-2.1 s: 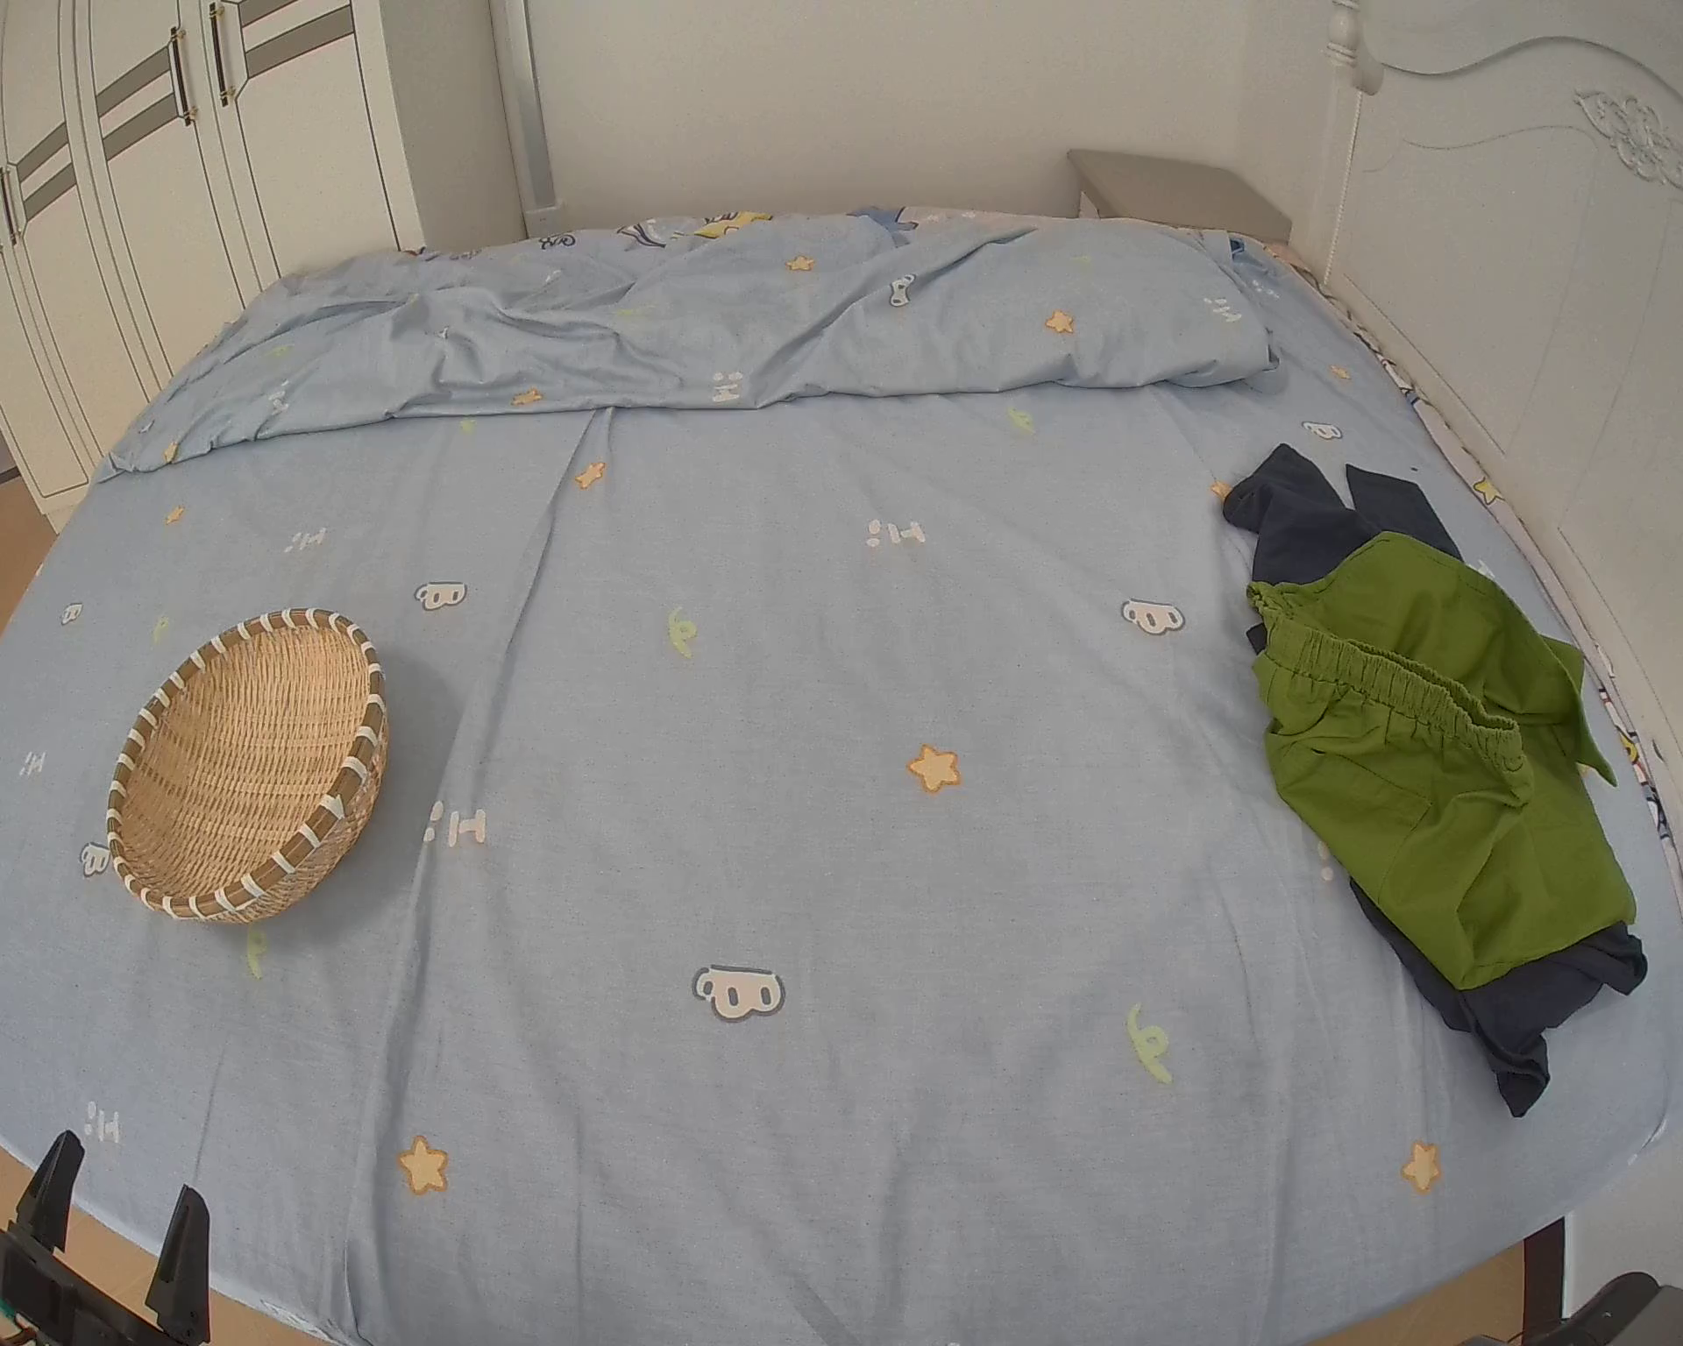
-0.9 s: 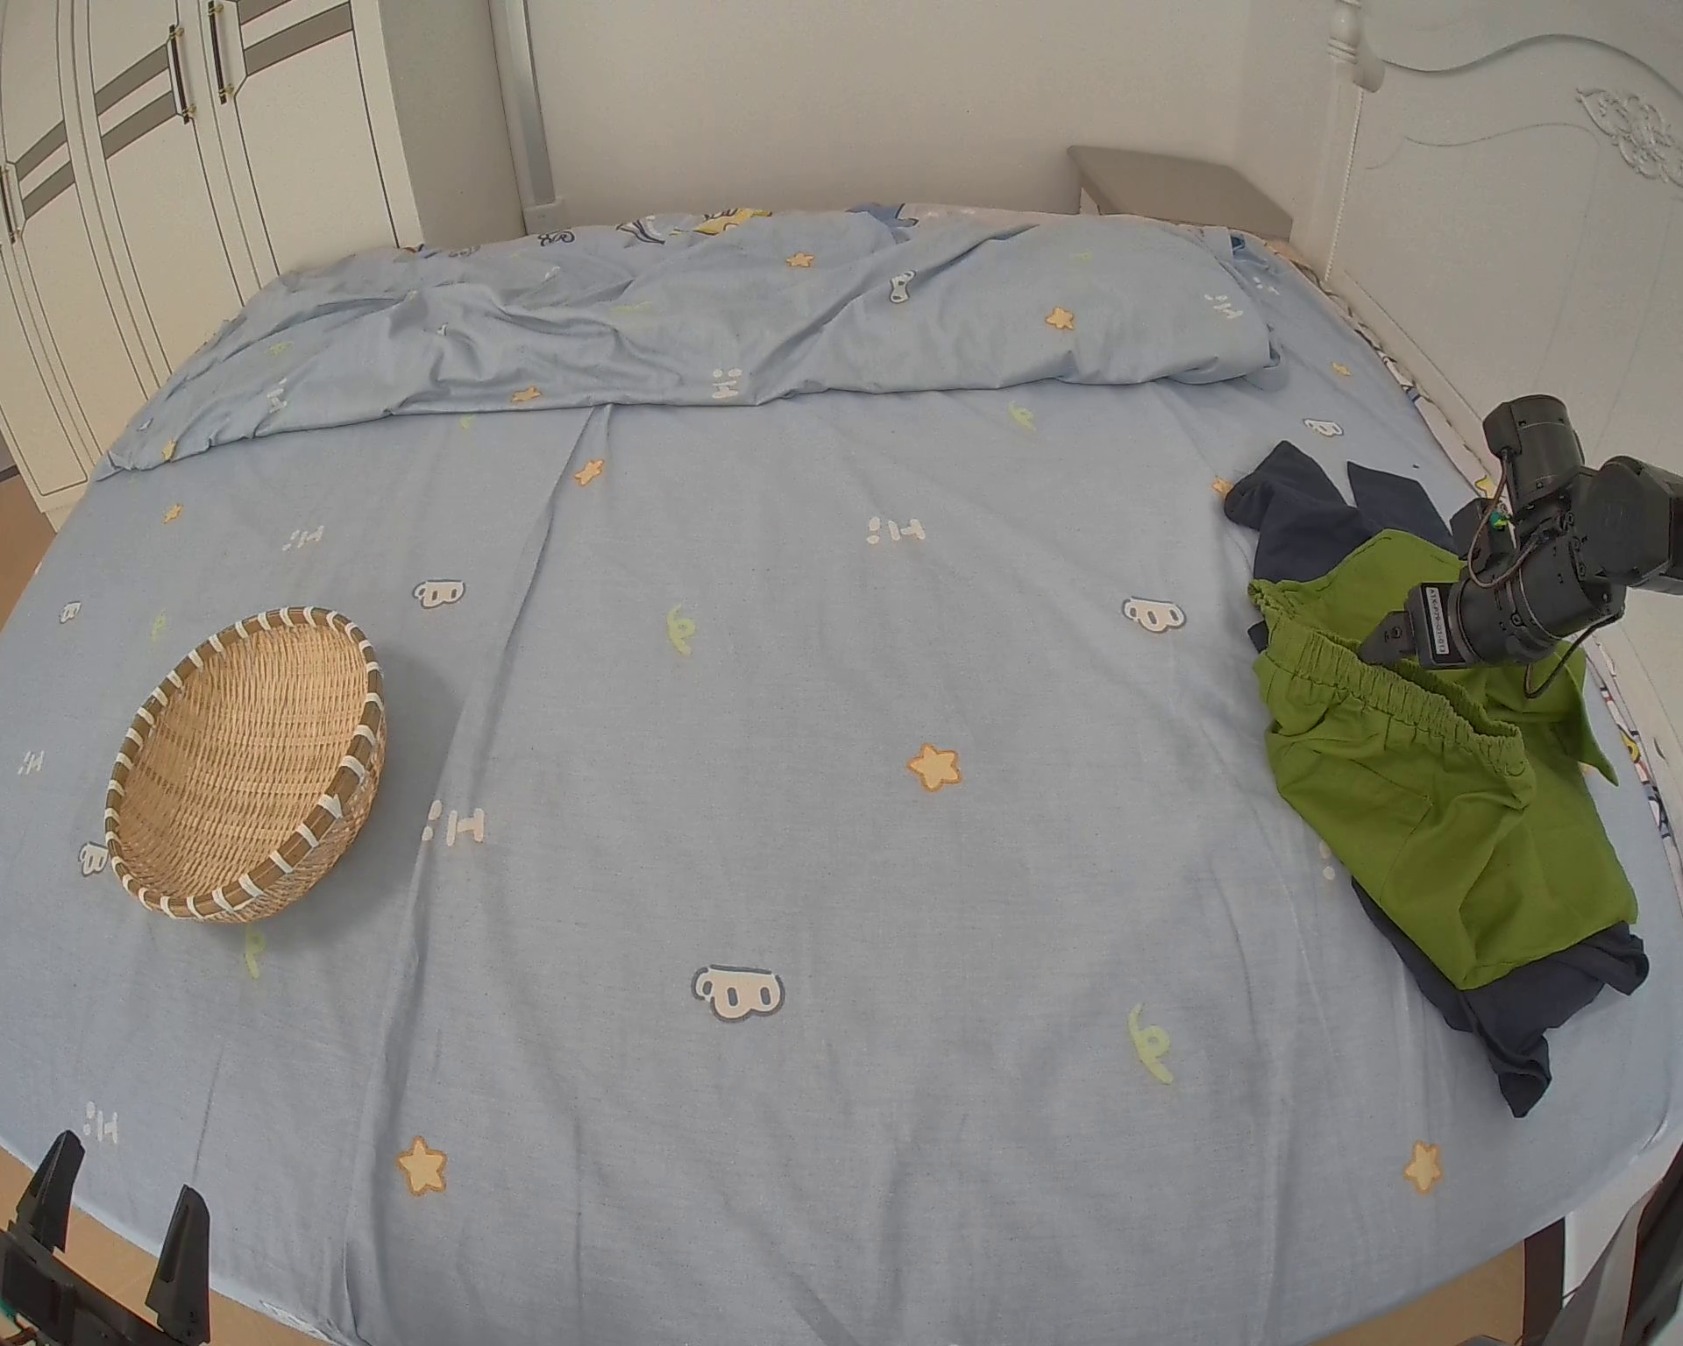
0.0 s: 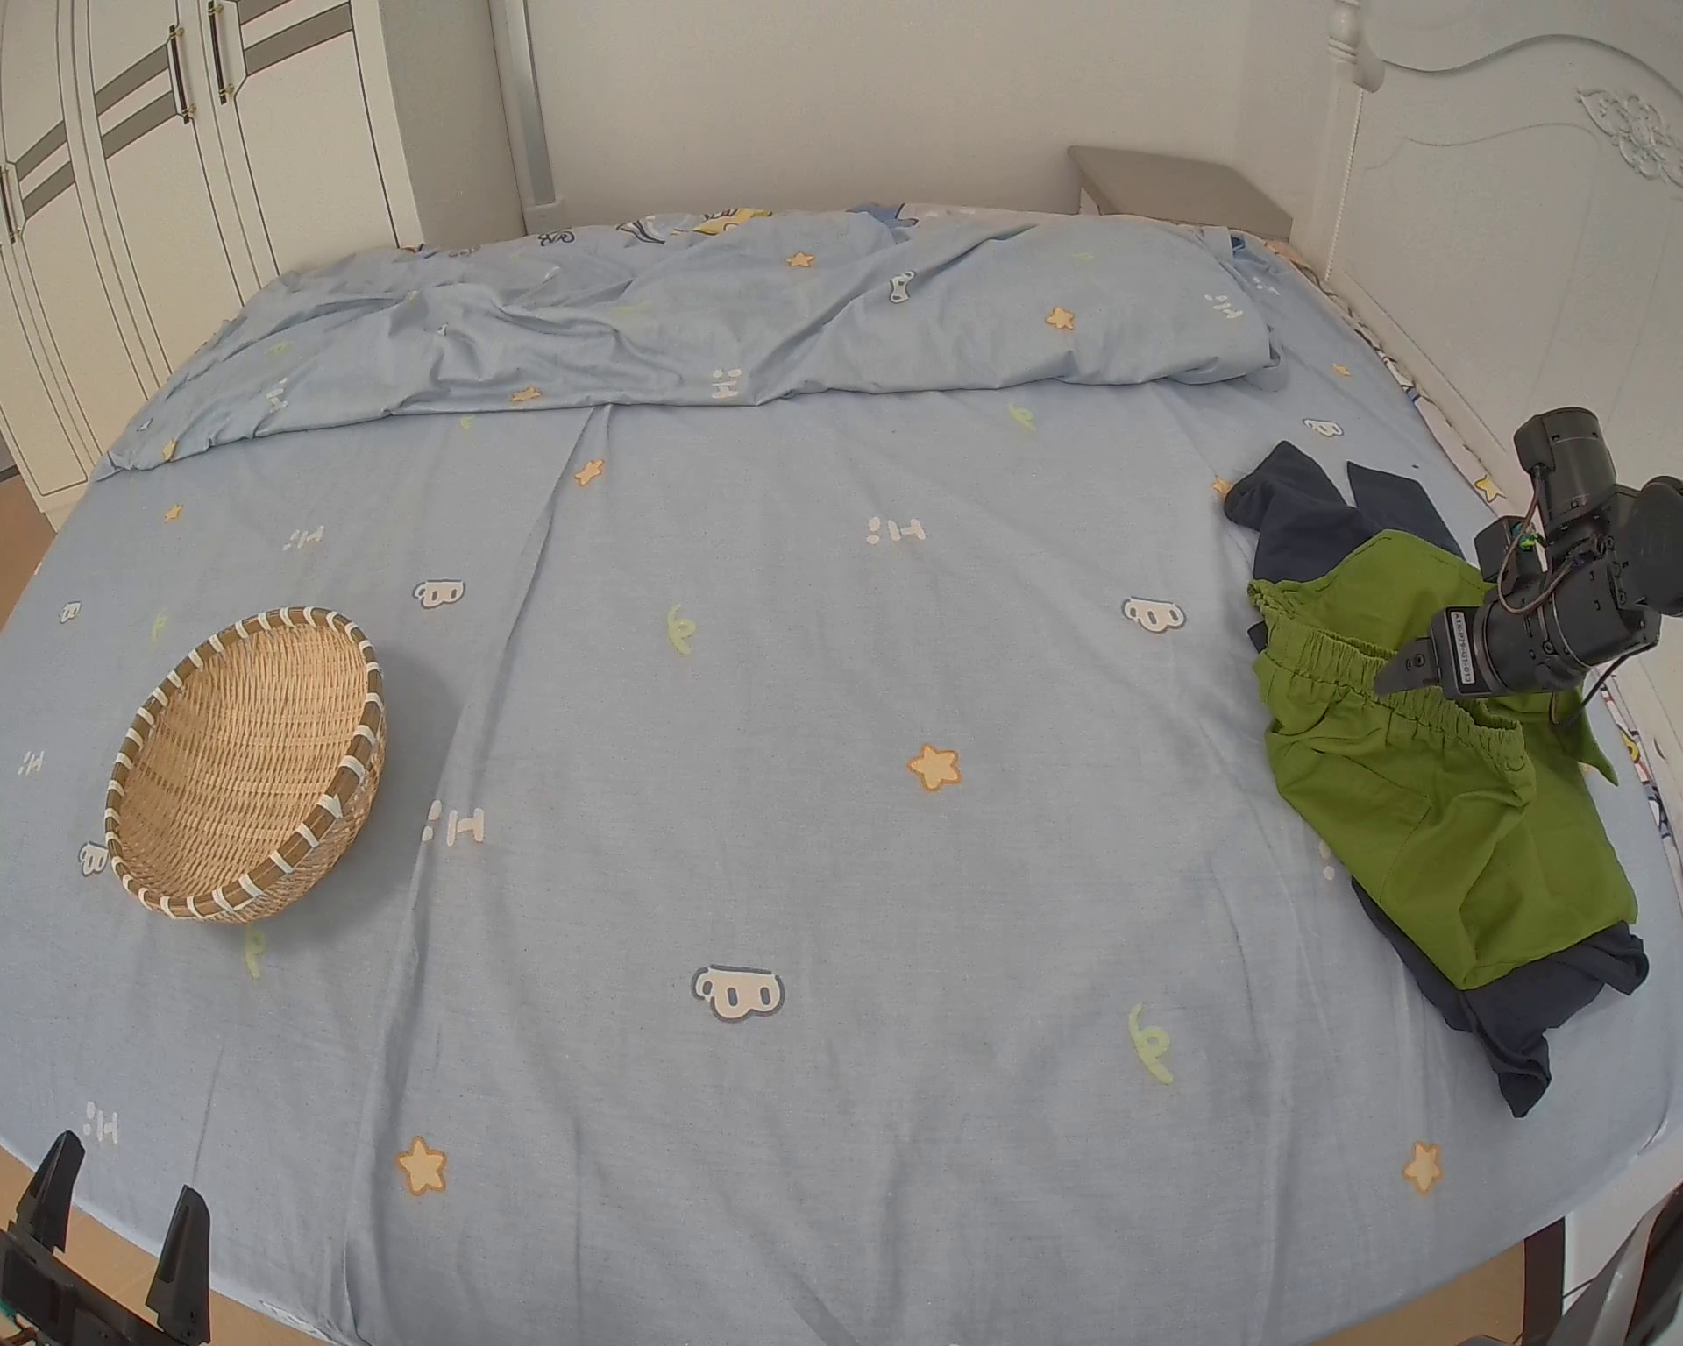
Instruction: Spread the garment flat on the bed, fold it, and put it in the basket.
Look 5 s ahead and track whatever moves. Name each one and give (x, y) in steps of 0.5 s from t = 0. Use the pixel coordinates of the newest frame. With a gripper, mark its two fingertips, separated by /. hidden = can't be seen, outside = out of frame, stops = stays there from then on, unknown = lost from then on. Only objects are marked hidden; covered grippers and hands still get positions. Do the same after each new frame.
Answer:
green shorts: (1441, 747) (1440, 743) (1439, 739) (1395, 759) (1184, 869) (1017, 948) (951, 975) stops
robot's left gripper: (69, 1127)/(184, 1184) (69, 1127)/(183, 1184) (69, 1127)/(183, 1184) (69, 1127)/(183, 1184) (69, 1127)/(184, 1184) (69, 1127)/(184, 1184) (69, 1127)/(184, 1185) (68, 1123)/(190, 1190) (52, 1094)/(64, 1103) (189, 930)/(192, 932) (476, 994)/(558, 973)
robot's right gripper: (1372, 691)/(1468, 681) (1380, 708)/(1440, 701) (1401, 715)/(1412, 714) (1221, 653)/(1235, 658) (853, 675)/(877, 678) (616, 822)/(715, 820) (634, 879)/(831, 865) (975, 735)/(1112, 780) (1185, 811)/(1271, 851) (1255, 811)/(1333, 856) (1305, 881)/(1380, 923)

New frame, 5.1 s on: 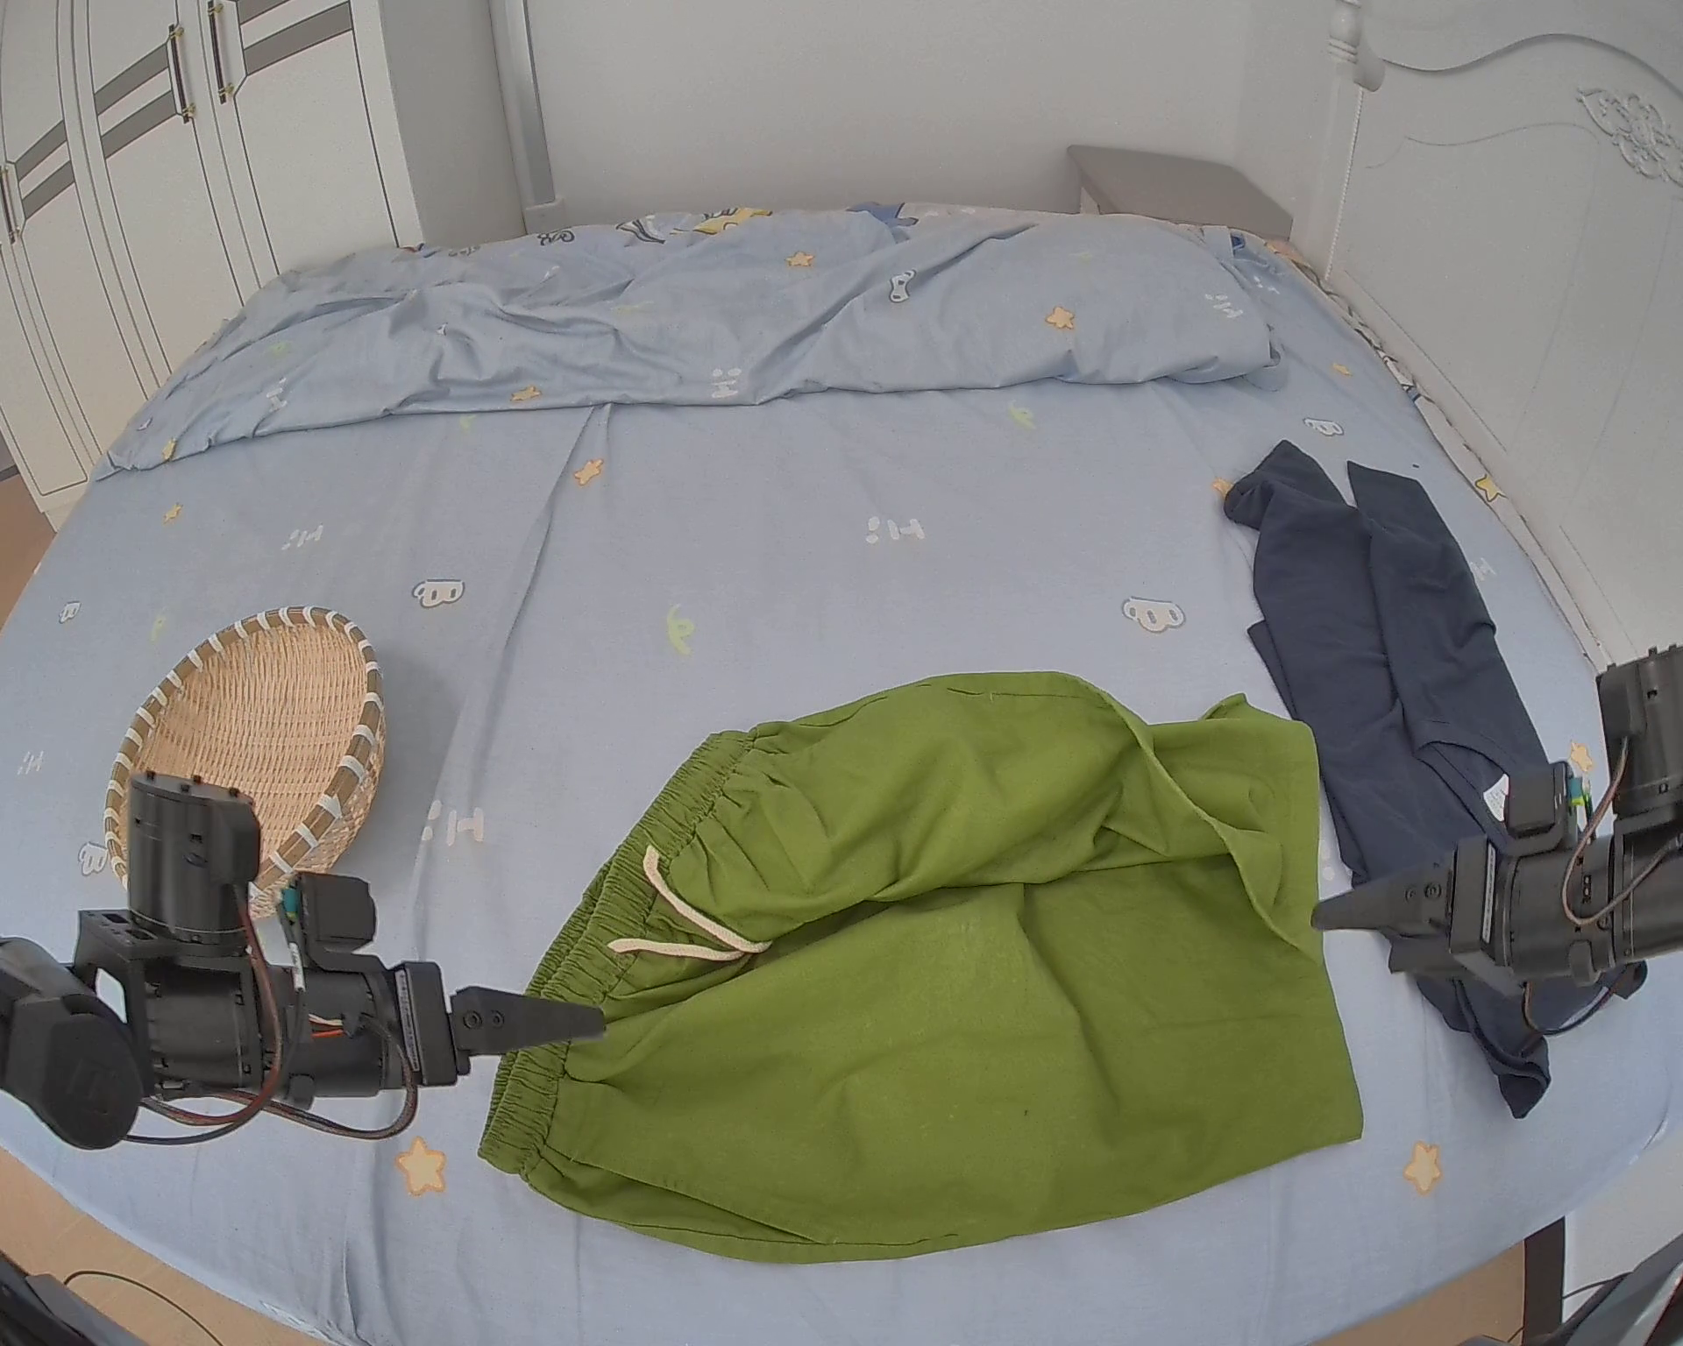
green shorts: (949, 975) (949, 975) (949, 975) (929, 976) (895, 977) (879, 978) (878, 978) (879, 982) (880, 987) (884, 1002) (893, 1028)
robot's left gripper: (497, 1026)/(587, 1007) (476, 1061)/(558, 1039) (523, 1132)/(591, 1125) (514, 1123)/(523, 1120) (438, 1118)/(444, 1112) (432, 1111)/(437, 1105) (429, 1104)/(433, 1098) (430, 1106)/(435, 1100) (419, 1097)/(423, 1091) (431, 1187)/(436, 1183) (439, 1263)/(447, 1262)
robot's right gripper: (1308, 919)/(1384, 957) (1315, 963)/(1389, 996) (1316, 961)/(1390, 994) (1310, 985)/(1380, 1021) (1306, 1084)/(1363, 1105) (1257, 1144)/(1307, 1167) (1222, 1152)/(1276, 1172) (1198, 1163)/(1256, 1178) (1243, 1179)/(1248, 1181) (1285, 1205)/(1292, 1207) (1300, 1222)/(1307, 1223)

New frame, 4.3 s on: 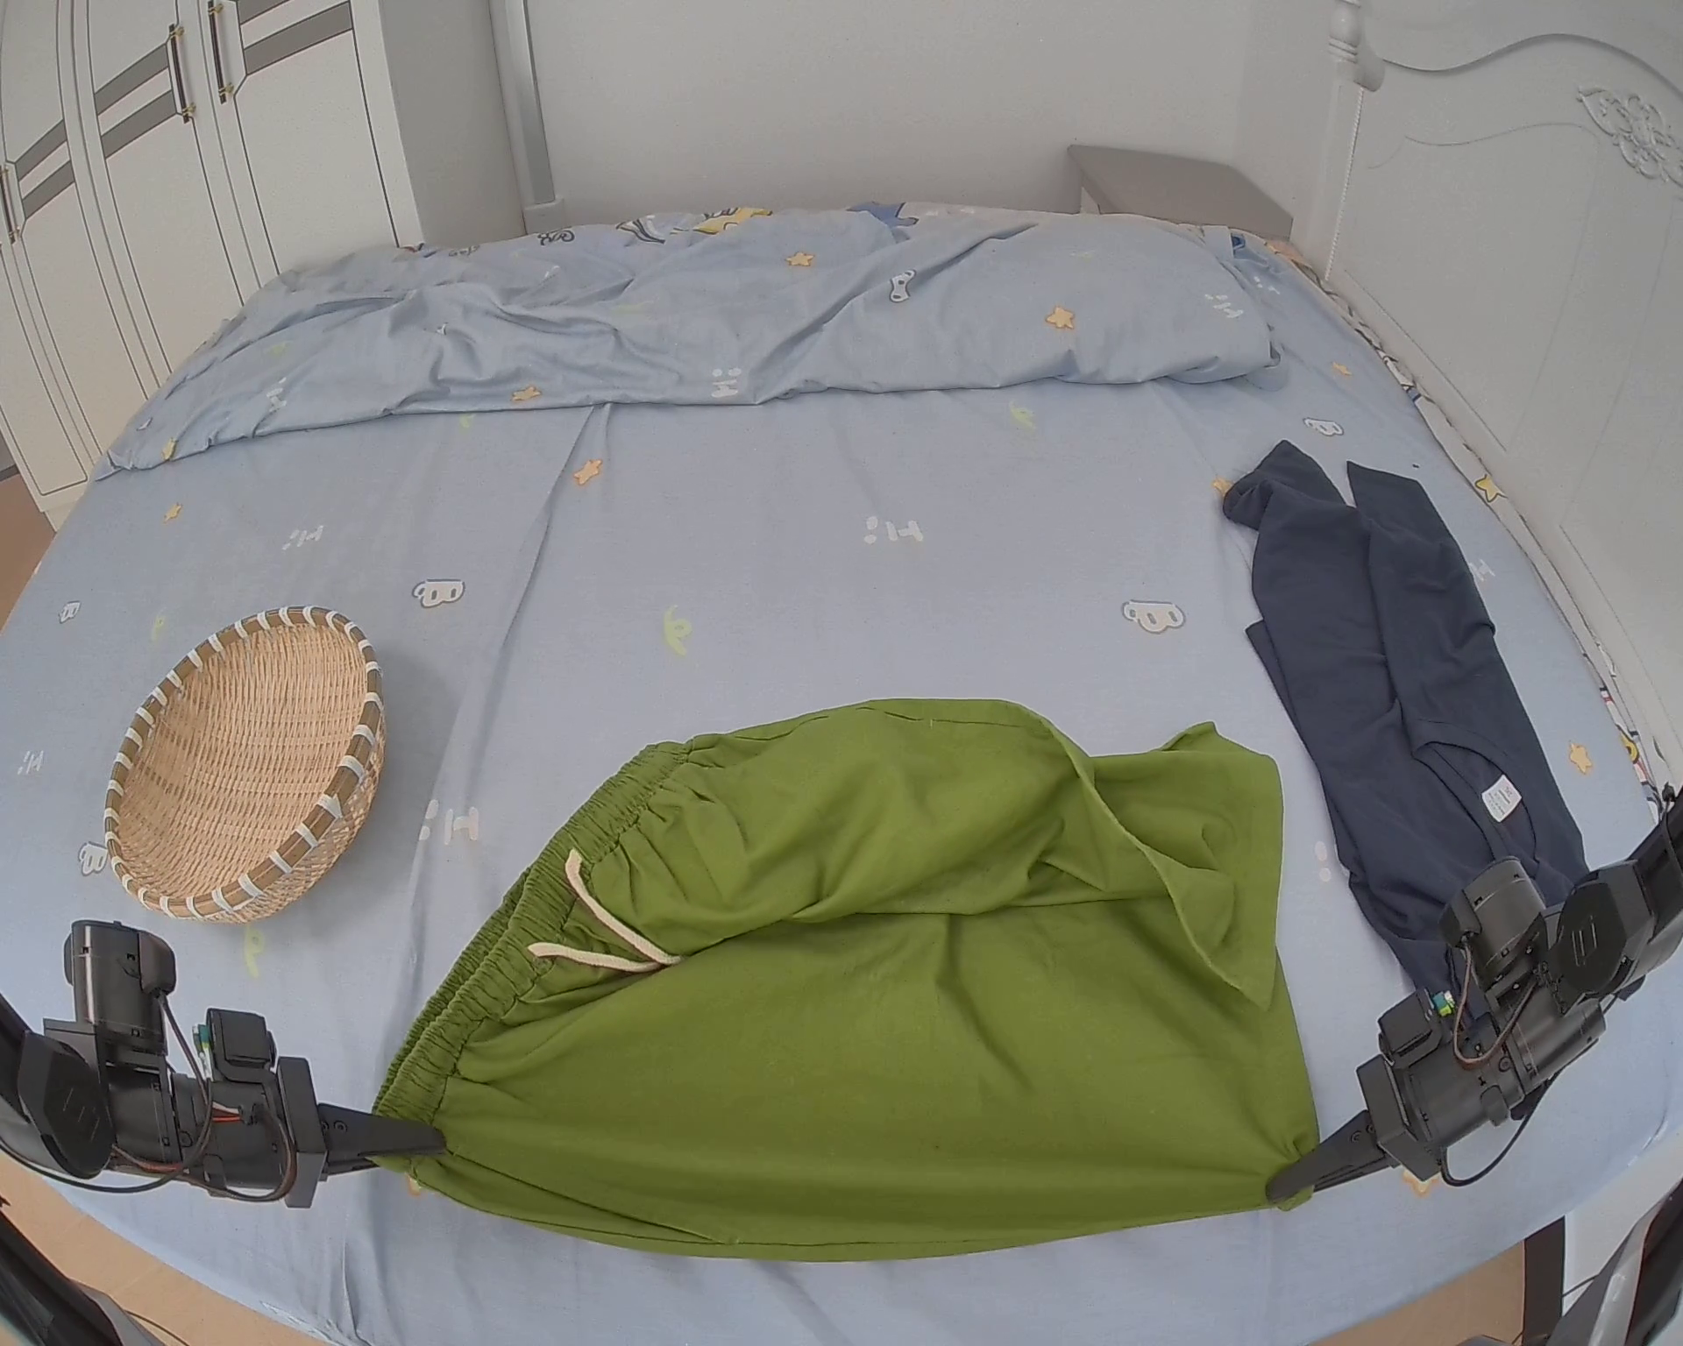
green shorts: (881, 991) (889, 1017) (898, 1044) (899, 1049) (899, 1049) (899, 1049) (899, 1049) (894, 1043) (868, 1023) (857, 1014) (855, 1010)
robot's left gripper: (422, 1132)/(426, 1125) (438, 1249)/(445, 1247) (418, 1270)/(478, 1263) (391, 1181)/(443, 1137) (414, 814)/(464, 723) (565, 817)/(625, 722) (616, 868)/(682, 782) (652, 842)/(659, 832) (557, 763)/(564, 753) (531, 765)/(537, 755) (527, 763)/(533, 755)
robot's right gripper: (1268, 1191)/(1274, 1193) (1296, 1221)/(1303, 1222) (1275, 1216)/(1332, 1227) (1301, 1142)/(1363, 1144) (1353, 949)/(1407, 945) (1357, 871)/(1408, 863) (1353, 871)/(1407, 860) (1352, 873)/(1406, 861) (1350, 871)/(1403, 861) (1304, 797)/(1364, 795) (1189, 891)/(1261, 851)

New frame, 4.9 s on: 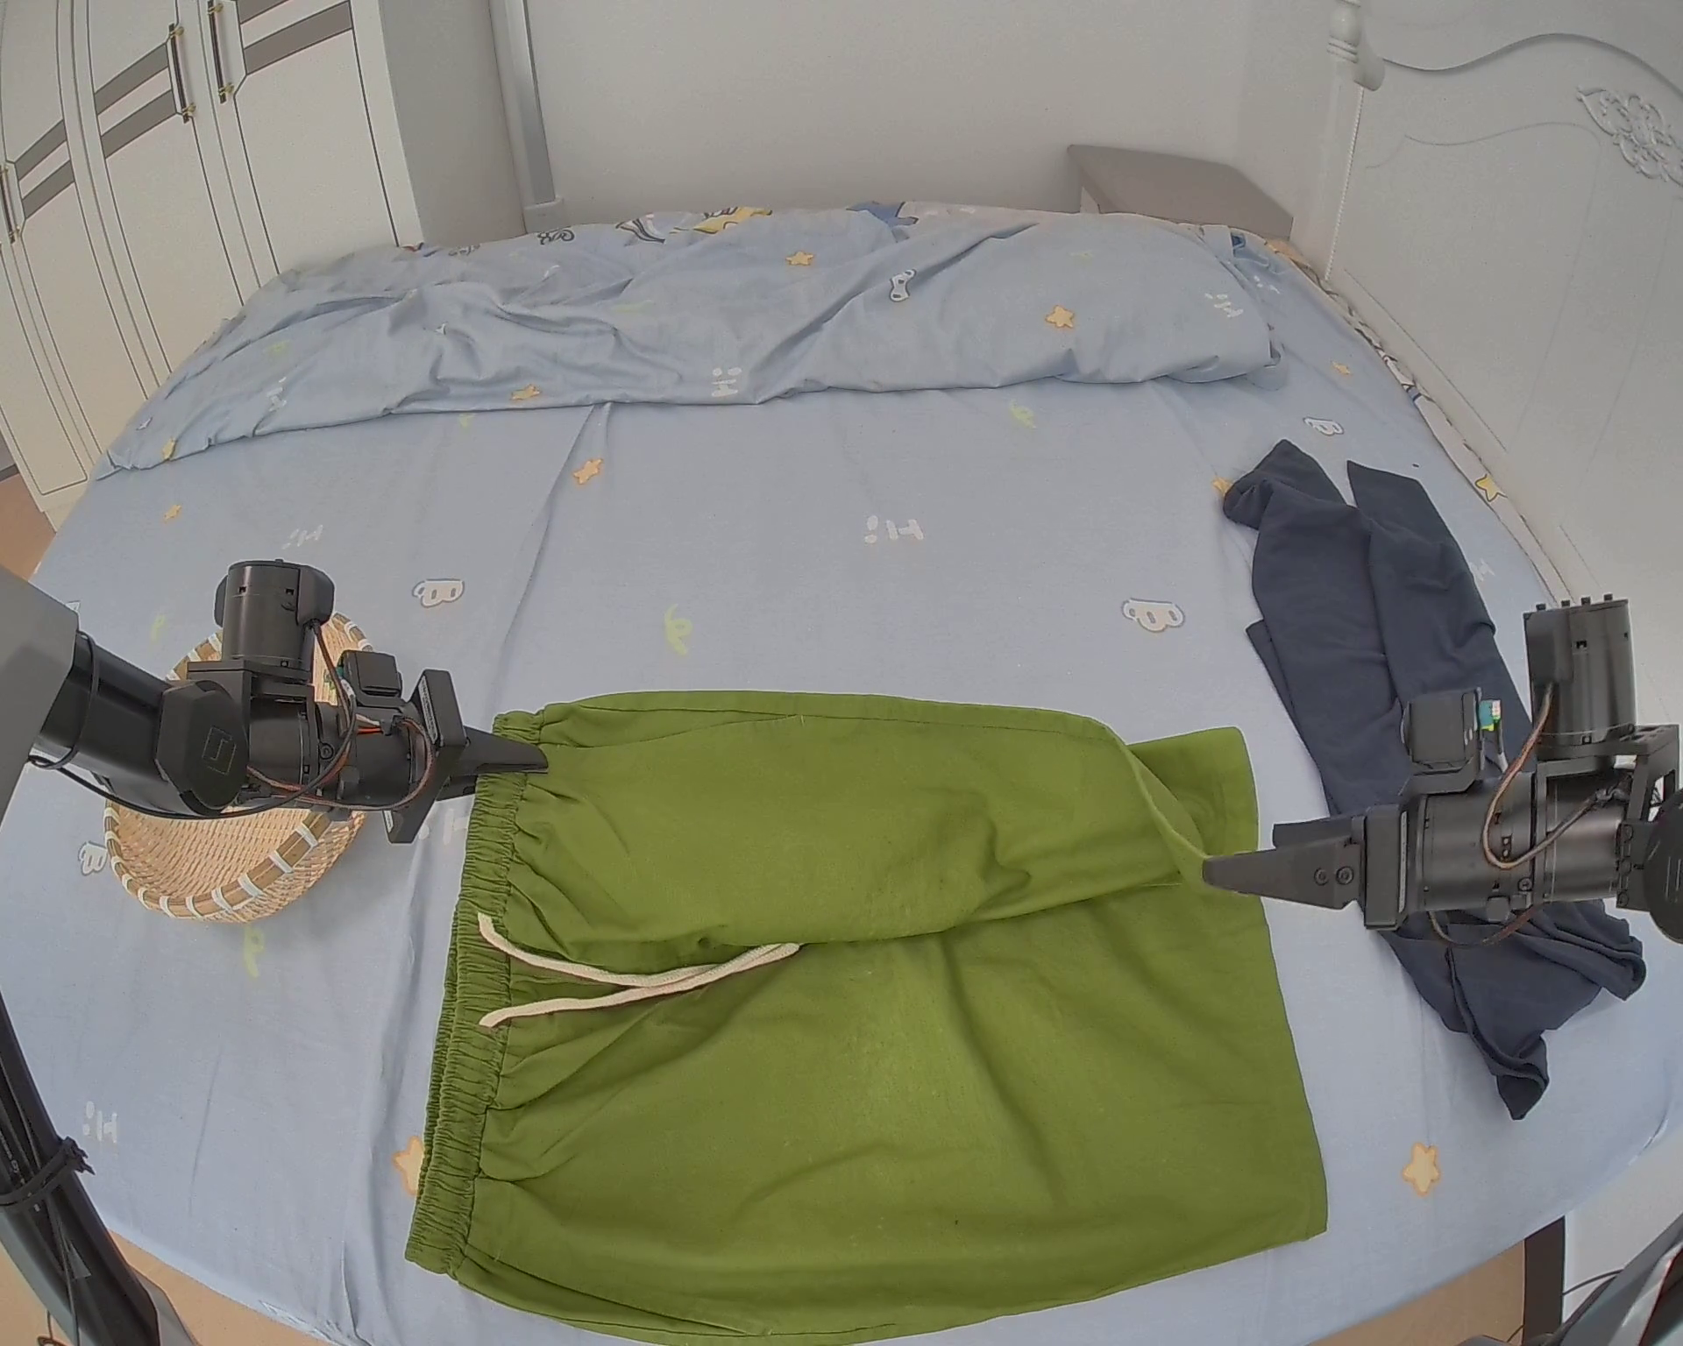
green shorts: (855, 1009) (855, 1011) (855, 1012) (855, 1012) (853, 1003) (852, 977) (852, 944) (852, 916) (852, 915) (852, 939) (852, 949)
robot's left gripper: (525, 761)/(531, 752) (530, 773)/(536, 764) (530, 774)/(536, 765) (531, 775)/(536, 766) (522, 768)/(527, 759) (486, 737)/(492, 728) (473, 701)/(478, 693) (472, 657)/(477, 651) (481, 661)/(486, 655) (465, 693)/(513, 636) (472, 703)/(520, 647)
robot's right gripper: (1202, 873)/(1268, 838) (1161, 891)/(1247, 842) (1129, 887)/(1223, 838) (1178, 859)/(1187, 855) (1196, 835)/(1205, 832) (1219, 634)/(1227, 634) (1224, 591)/(1231, 592) (1186, 575)/(1193, 577) (1153, 537)/(1161, 539) (1092, 580)/(1171, 599) (1158, 561)/(1235, 612)

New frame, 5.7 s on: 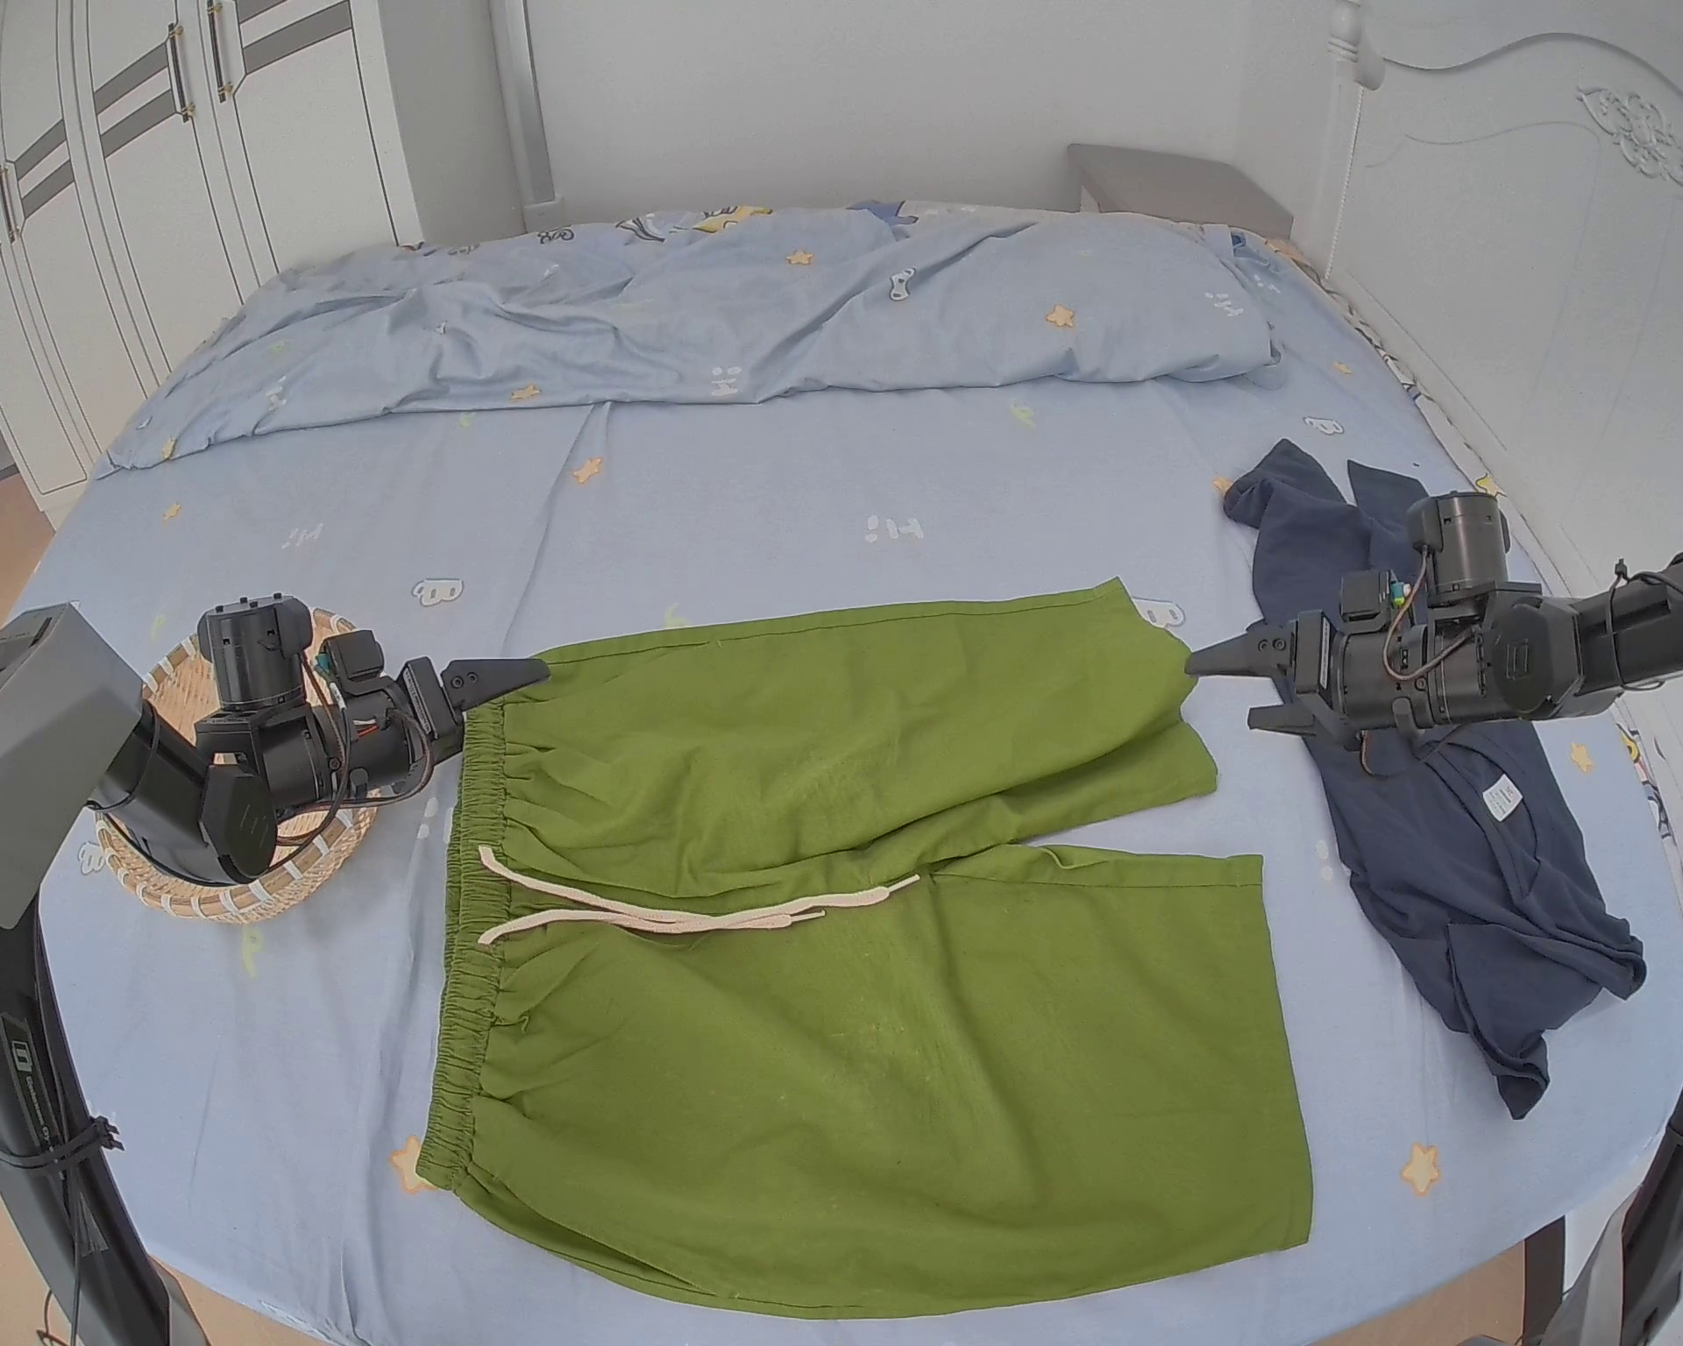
robot's left gripper: (483, 719)/(532, 665) (482, 716)/(532, 662) (486, 717)/(535, 663) (483, 720)/(533, 666) (483, 731)/(533, 677) (477, 720)/(530, 665) (429, 705)/(483, 644) (399, 1014)/(457, 962) (406, 1166)/(474, 1146) (440, 1158)/(510, 1142) (480, 1162)/(487, 1160)
robot's right gripper: (1183, 671)/(1243, 720) (1154, 728)/(1215, 773) (1154, 747)/(1192, 775) (1194, 775)/(1197, 778) (1221, 819)/(1225, 822) (1211, 811)/(1258, 846) (1246, 789)/(1302, 832) (1260, 989)/(1317, 998) (1254, 1081)/(1311, 1075) stops

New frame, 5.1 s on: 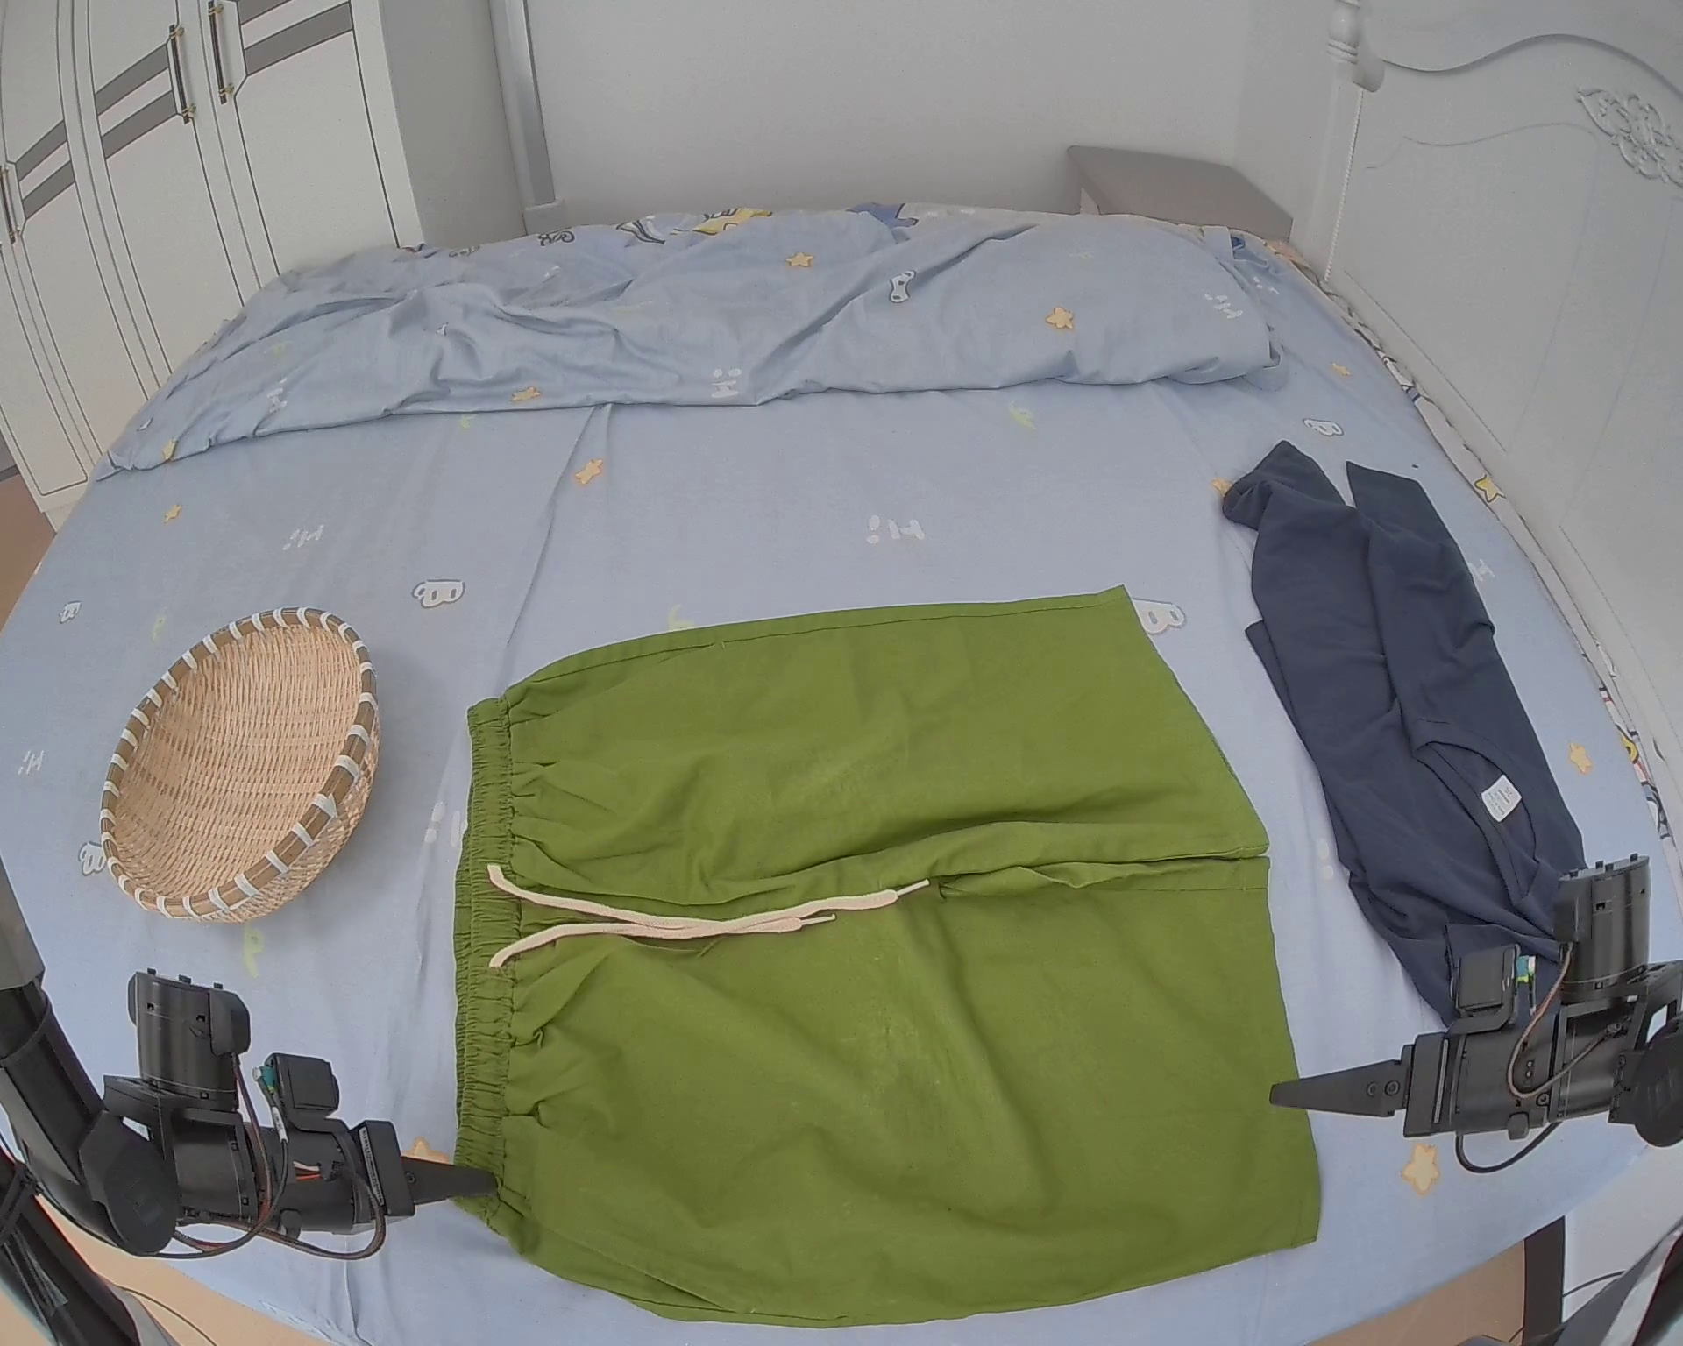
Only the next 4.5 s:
green shorts: (868, 954) (863, 966) (860, 968) (858, 968) (854, 983) (850, 969) (856, 898) (859, 824) (857, 765) (841, 757)
robot's left gripper: (477, 1178)/(484, 1175) (447, 1199)/(454, 1197) (444, 1195)/(452, 1193) (443, 1194)/(451, 1192) (415, 1207)/(422, 1205) (394, 1227)/(401, 1225) (382, 1069)/(389, 1062) (371, 797)/(378, 788) (395, 732)/(402, 722) (389, 743)/(396, 734)
robot's right gripper: (1265, 1097)/(1321, 1094) (1238, 1230)/(1299, 1205) (1213, 1268)/(1275, 1238) (1250, 1244)/(1259, 1241) (1273, 1253)/(1279, 1251) (1286, 1248)/(1292, 1246) (1312, 969)/(1318, 970) (1305, 625)/(1310, 629) (1228, 546)/(1234, 550) (1170, 537)/(1177, 540)

